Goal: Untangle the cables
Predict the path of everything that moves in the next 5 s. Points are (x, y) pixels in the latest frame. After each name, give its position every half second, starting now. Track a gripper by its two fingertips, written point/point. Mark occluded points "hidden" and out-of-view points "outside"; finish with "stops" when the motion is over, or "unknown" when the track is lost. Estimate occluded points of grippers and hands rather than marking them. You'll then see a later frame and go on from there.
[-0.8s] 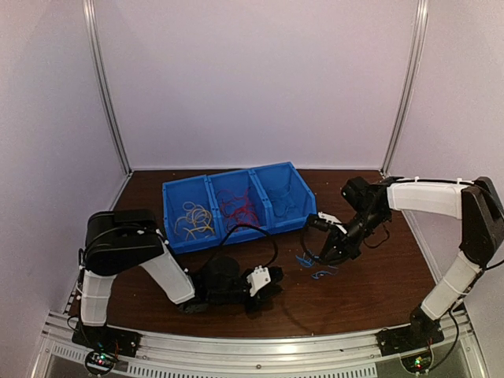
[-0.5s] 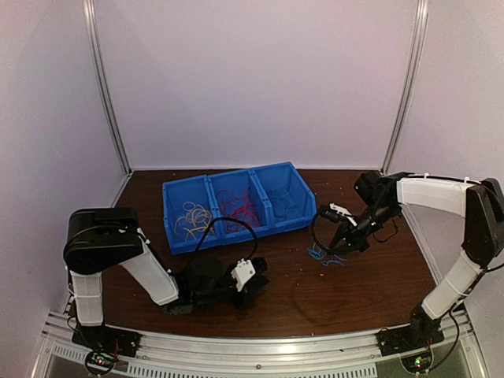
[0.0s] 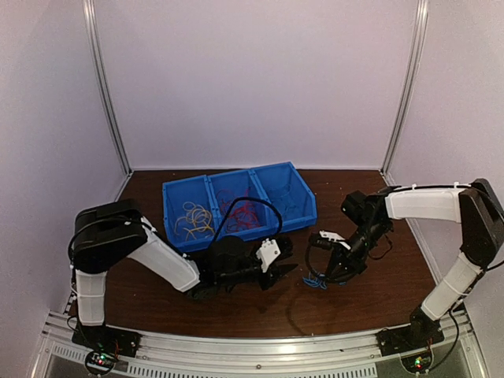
blue cable: (320, 281) (323, 283) (323, 284) (323, 285) (322, 286) (323, 285) (300, 267) (287, 251) (290, 228) (297, 200) (292, 191)
robot's left gripper: (292, 255)/(297, 266) (303, 277)/(304, 287) (294, 275)/(295, 287) (302, 270)/(303, 280) (307, 277)/(307, 284) (307, 280)/(307, 280) (248, 260)/(248, 260) (213, 246)/(213, 246) (169, 220)/(169, 220) (193, 212)/(197, 214) (195, 217)/(204, 220)
robot's right gripper: (326, 279)/(326, 279) (327, 287)/(327, 287) (327, 289)/(327, 289) (327, 292)/(327, 292) (327, 292)/(327, 292) (326, 292)/(326, 292) (335, 274)/(335, 274) (328, 257)/(328, 257) (335, 260)/(335, 260) (323, 190)/(323, 190) (304, 162)/(304, 162)

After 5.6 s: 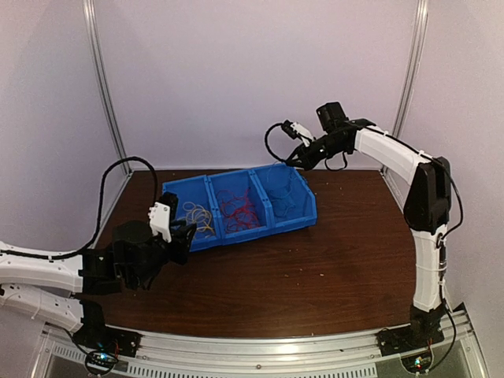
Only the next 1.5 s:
blue cable: (282, 189) (283, 202) stops
robot's left gripper: (185, 222)/(195, 225) (178, 223)/(191, 227) (153, 201)/(175, 201) (127, 173)/(158, 172)
robot's right gripper: (288, 164)/(288, 164) (278, 180)/(282, 178) (304, 169)/(314, 163) (351, 150)/(376, 144)

